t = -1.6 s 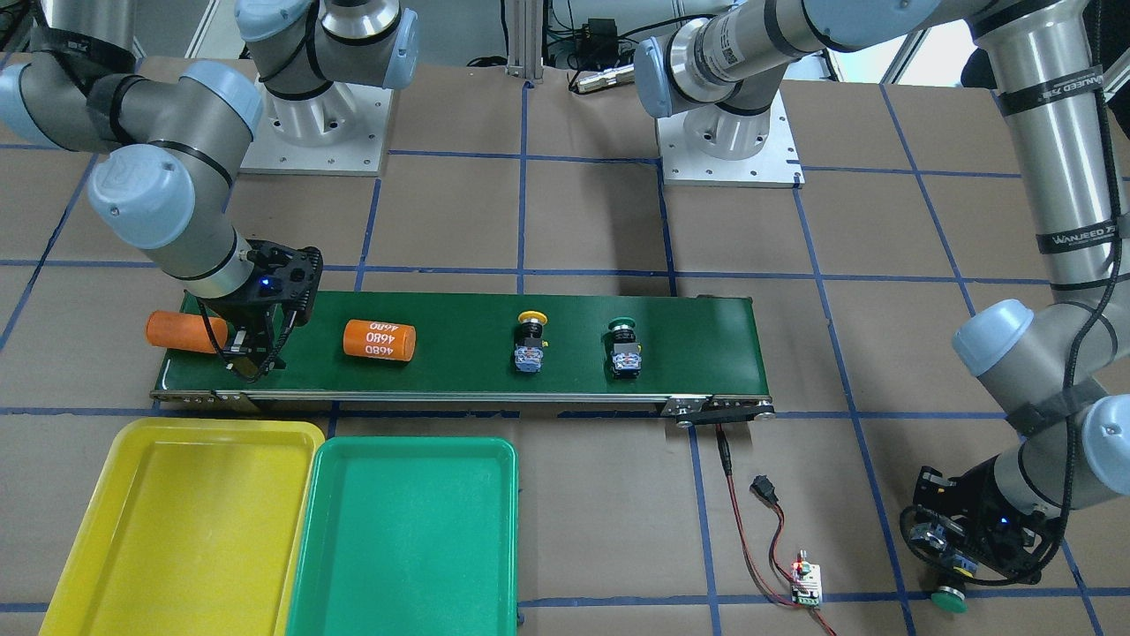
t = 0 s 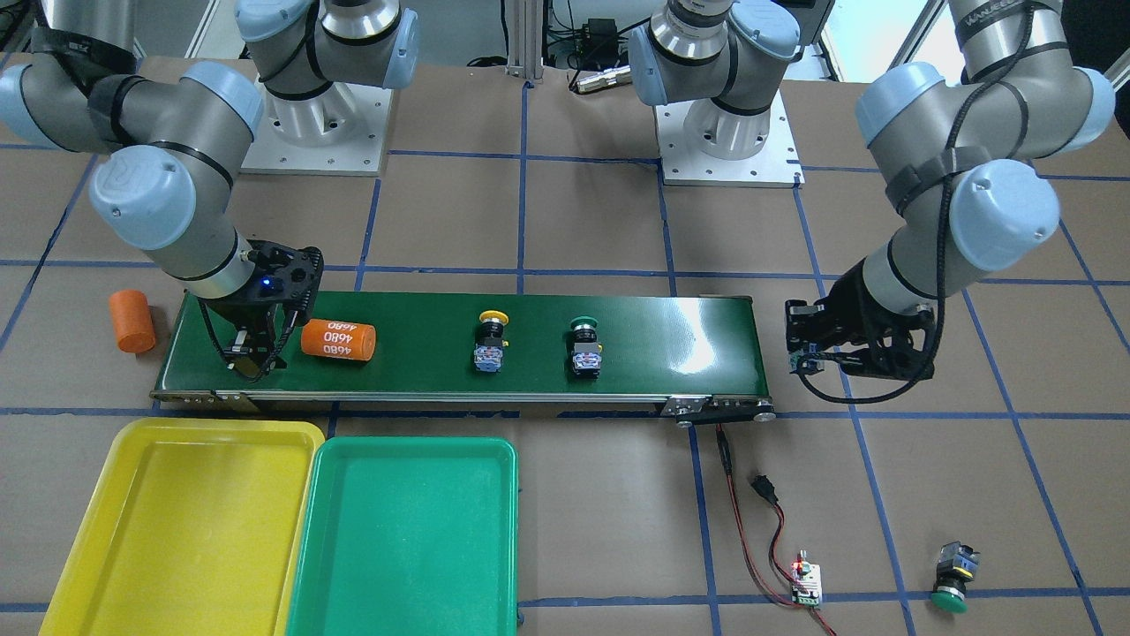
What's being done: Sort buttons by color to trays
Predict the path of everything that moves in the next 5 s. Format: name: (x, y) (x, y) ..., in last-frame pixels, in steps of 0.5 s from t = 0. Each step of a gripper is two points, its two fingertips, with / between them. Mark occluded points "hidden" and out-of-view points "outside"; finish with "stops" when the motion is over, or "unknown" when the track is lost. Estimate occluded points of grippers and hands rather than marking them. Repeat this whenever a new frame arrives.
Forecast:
orange cylinder with white digits: (337, 341) (325, 341) (312, 341) (299, 341) (286, 341) (273, 341) (259, 338) (244, 334) (229, 330) (215, 328) (201, 326)
yellow push button: (489, 343) (476, 343) (463, 343) (450, 343) (437, 343) (423, 343) (410, 342) (397, 342) (384, 341) (371, 341) (358, 341)
green push button: (584, 348) (571, 348) (558, 348) (545, 348) (532, 348) (519, 348) (506, 348) (493, 348) (480, 348) (467, 348) (455, 348)
yellow push button: (809, 352) (778, 352) (748, 353) (728, 353) (712, 352) (696, 352) (682, 351) (669, 350) (656, 350) (644, 350) (632, 350)
green push button: (953, 578) (953, 578) (953, 578) (953, 578) (953, 578) (953, 578) (953, 578) (953, 578) (953, 577) (951, 548) (949, 519)
robot's left gripper: (812, 347)/(789, 345) (770, 353)/(749, 353) (753, 355)/(733, 354) (739, 352)/(716, 349) (791, 356)/(728, 349) (922, 422)/(848, 405) (1001, 529)/(924, 498) (1012, 584)/(941, 542) (1005, 597)/(939, 555) (976, 590)/(945, 570) (959, 533)/(935, 521)
robot's right gripper: (297, 303)/(281, 363) (297, 303)/(281, 363) (297, 303)/(281, 363) (296, 304)/(279, 363) (300, 305)/(276, 364) (305, 305)/(275, 362) (311, 306)/(271, 359) (316, 311)/(270, 359) (327, 317)/(270, 354) (335, 324)/(272, 346) (337, 334)/(274, 337)

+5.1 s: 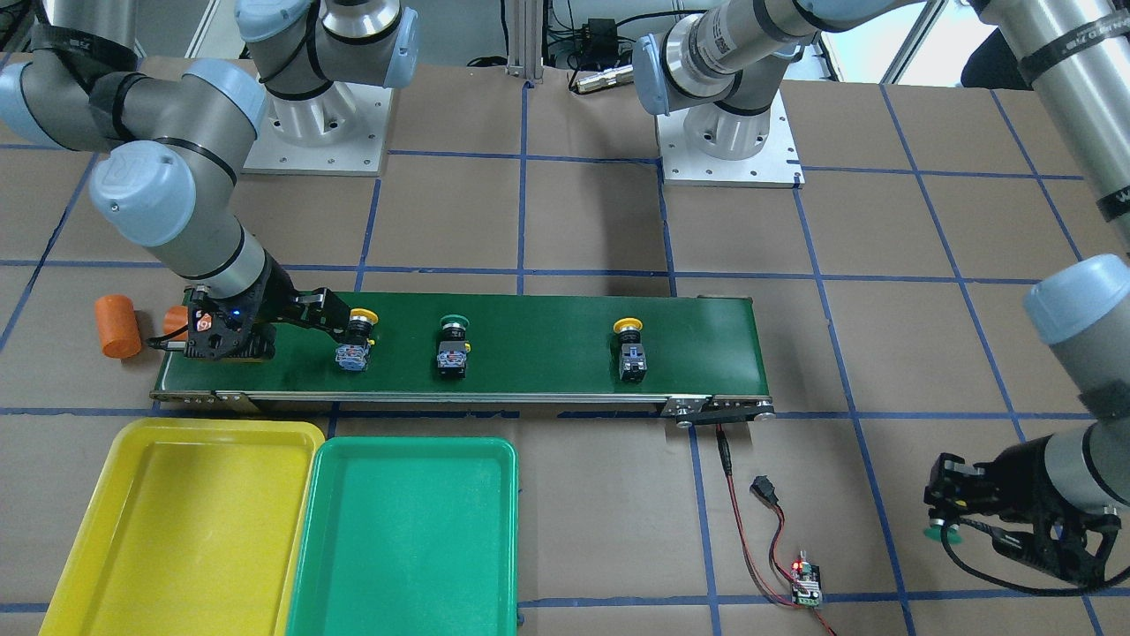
plain orange cylinder: (118, 325) (118, 325) (117, 325) (117, 325) (77, 332) hidden hidden hidden hidden hidden hidden
orange cylinder with white digits: (198, 325) (188, 325) (177, 325) (167, 325) (166, 322) hidden hidden hidden hidden (180, 291) (180, 291)
yellow push button: (355, 341) (343, 341) (330, 341) (318, 341) (301, 356) (278, 423) (254, 506) (254, 524) stops
green push button: (452, 348) (440, 347) (427, 347) (415, 346) (402, 346) (390, 346) (378, 346) (365, 346) (353, 347) (342, 348) (328, 347)
yellow push button: (629, 350) (617, 350) (605, 350) (593, 350) (581, 350) (569, 350) (558, 350) (545, 348) (533, 348) (520, 348) (508, 348)
green push button: (948, 512) (885, 462) (822, 411) (759, 360) (742, 352) (730, 352) (717, 352) (704, 352) (692, 352) (681, 352) (669, 351)
robot's left gripper: (951, 507)/(927, 497) (872, 396)/(849, 391) (781, 367)/(759, 364) (758, 347)/(736, 344) (771, 349)/(722, 342) (805, 331)/(738, 321) (841, 240)/(765, 233) (845, 220)/(766, 218) (818, 230)/(738, 226) (808, 227)/(728, 219) (814, 210)/(733, 204)
robot's right gripper: (340, 336)/(276, 337) (351, 344)/(287, 340) (353, 353)/(292, 348) (340, 363)/(293, 358) (316, 381)/(287, 377) (272, 442)/(240, 438) (257, 519)/(220, 517) (277, 516)/(200, 512) (286, 419)/(207, 419) (353, 344)/(281, 343) (374, 338)/(306, 338)

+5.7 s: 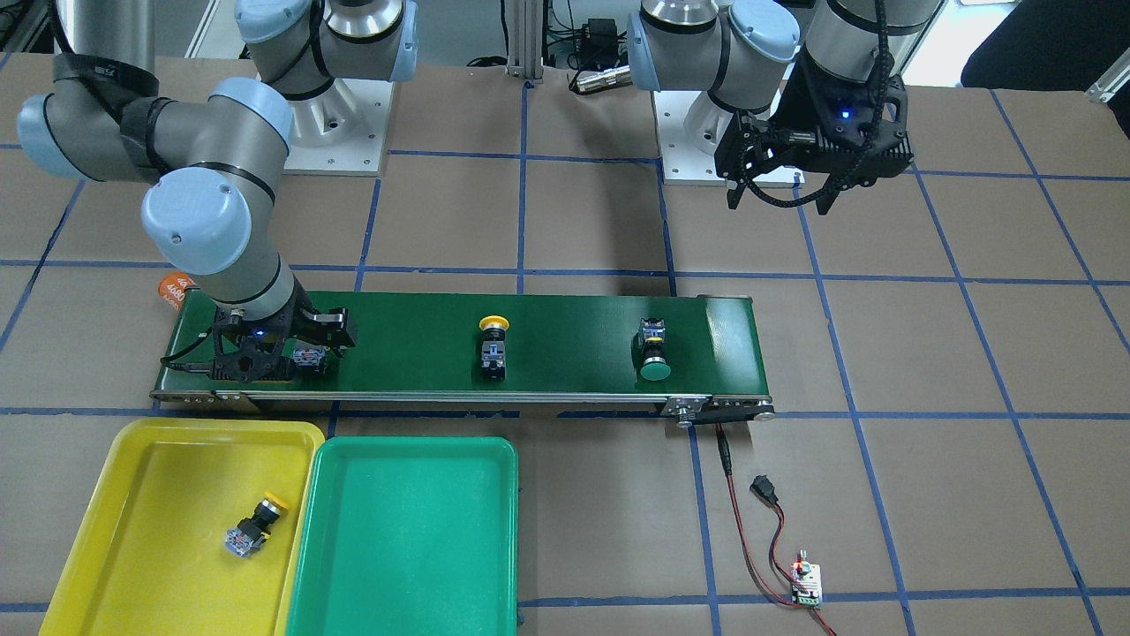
green push button: (309, 346) (315, 396) (321, 446) (338, 493) (353, 512) stops
yellow push button: (493, 348) (481, 348) (469, 348) (457, 348) (445, 348) (432, 348) (420, 347) (407, 347) (395, 346) (383, 346) (370, 346)
green push button: (653, 350) (642, 350) (630, 350) (618, 350) (606, 350) (595, 350) (582, 350) (570, 350) (557, 350) (545, 350) (533, 350)
robot's right gripper: (341, 350)/(280, 349) (327, 357)/(298, 357) (334, 413)/(302, 415) (361, 502)/(328, 505) (376, 501)/(316, 507) (350, 418)/(272, 428) (327, 358)/(257, 368) (329, 357)/(260, 368) (329, 358)/(260, 368) (321, 350)/(251, 356) (323, 336)/(253, 341)

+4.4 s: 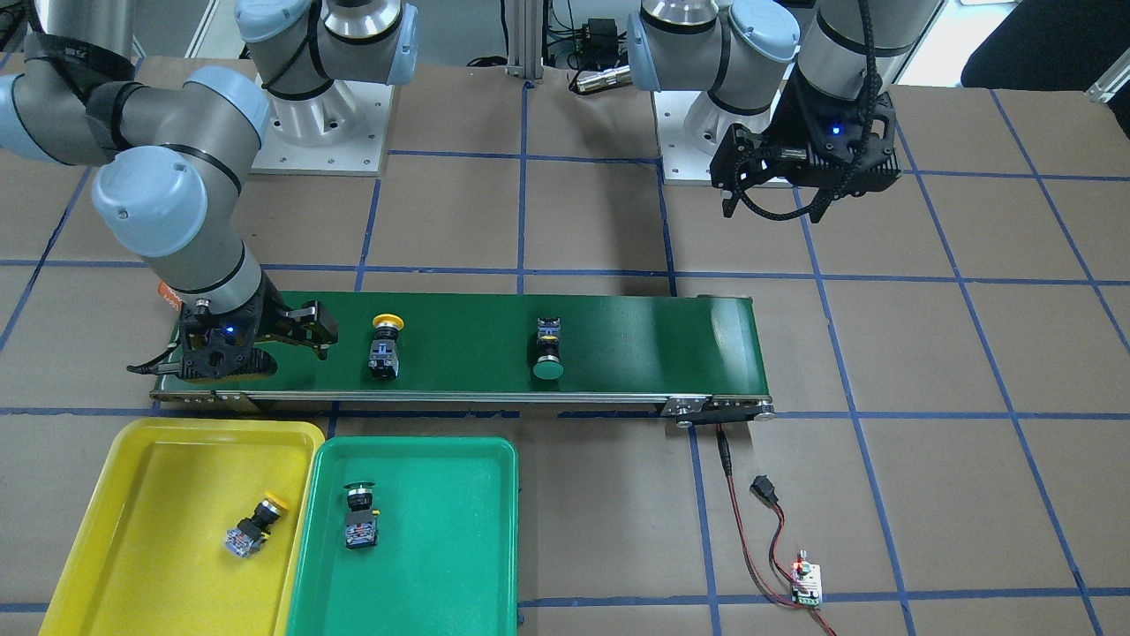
yellow push button: (385, 346) (372, 346) (360, 346) (346, 346) (333, 346) (321, 346) (309, 347) (296, 348) (258, 414) (216, 487) (212, 508)
green push button: (547, 350) (535, 350) (522, 349) (510, 348) (498, 348) (485, 348) (474, 348) (462, 348) (449, 348) (436, 348) (423, 348)
robot's right gripper: (323, 353)/(253, 360) (323, 337)/(253, 342) (324, 335)/(255, 339) (325, 335)/(255, 339) (326, 335)/(256, 339) (328, 337)/(258, 340) (331, 342)/(263, 345) (324, 350)/(275, 353) (286, 384)/(260, 385) (226, 488)/(197, 491) (239, 507)/(197, 513)

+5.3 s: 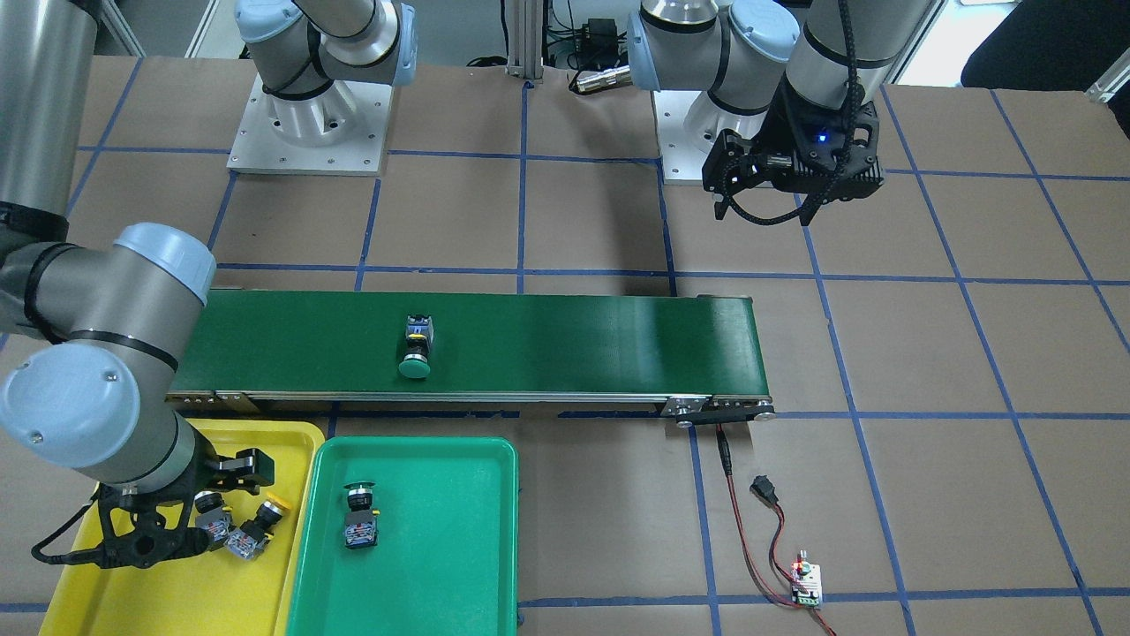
green push button: (417, 348) (401, 348) (387, 348) (373, 348) (360, 348) (349, 349) (339, 351) (330, 354) (336, 381) (376, 461) (404, 518)
robot's right gripper: (252, 483)/(177, 493) (273, 377)/(188, 384) (320, 348)/(245, 351) (345, 338)/(275, 342) (354, 331)/(284, 338) (358, 329)/(289, 335) (363, 330)/(301, 336) (347, 337)/(320, 339) (332, 368)/(307, 370) (369, 468)/(342, 472) (411, 501)/(377, 508)

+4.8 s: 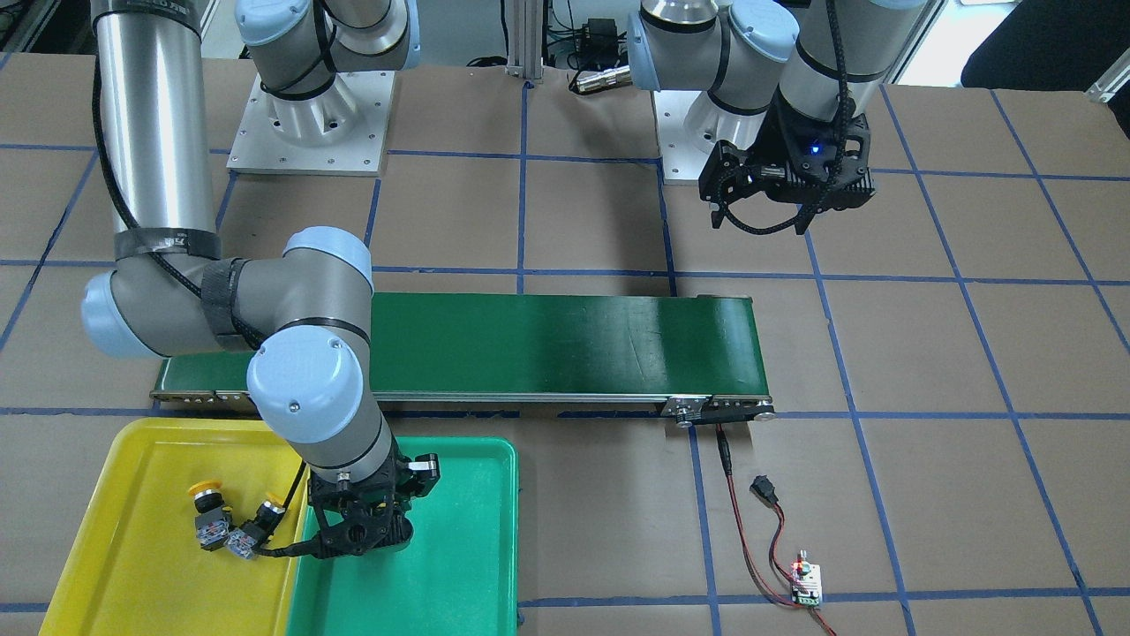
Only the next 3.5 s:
robot's right gripper: (405, 500)/(378, 505) (418, 480)/(351, 493) (389, 354)/(306, 367) (347, 251)/(263, 258) (327, 246)/(238, 250) stops

